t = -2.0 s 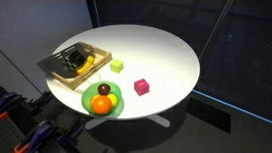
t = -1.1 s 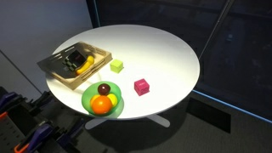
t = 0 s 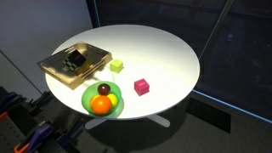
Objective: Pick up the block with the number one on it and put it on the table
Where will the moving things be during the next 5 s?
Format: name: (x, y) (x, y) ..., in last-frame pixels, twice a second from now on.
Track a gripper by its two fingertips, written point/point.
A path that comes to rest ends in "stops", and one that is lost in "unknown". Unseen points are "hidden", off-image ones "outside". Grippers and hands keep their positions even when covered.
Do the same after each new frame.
gripper: outside (74, 1)/outside (72, 14)/(58, 11) (72, 16)/(58, 14) (75, 22)/(61, 19) (79, 35)/(66, 32) (76, 42)/(62, 40) (77, 49)/(64, 47) (81, 53)/(68, 52) (80, 57)/(71, 56) (77, 56)/(74, 55)

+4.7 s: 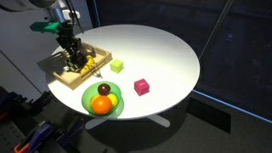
black checkered soft number block: (76, 62) (76, 55) (80, 48) (90, 44) (103, 45) (116, 48) (125, 53) (127, 62) (129, 70) (132, 75) (133, 77)
gripper: (79, 57)/(73, 56) (76, 52)/(75, 52) (79, 42)/(79, 42) (91, 38)/(90, 38) (103, 39)/(102, 38) (117, 42)/(117, 41) (128, 48)/(127, 48) (128, 57)/(128, 57) (129, 65)/(128, 64) (129, 67)/(125, 60) (125, 57)/(118, 48)

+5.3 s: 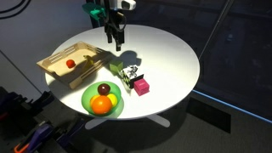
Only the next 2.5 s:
gripper: (118, 51)/(111, 44) (106, 42)/(96, 37) (93, 34)/(83, 30) (84, 23)/(73, 19) (71, 10)/(60, 8) (57, 1)/outside

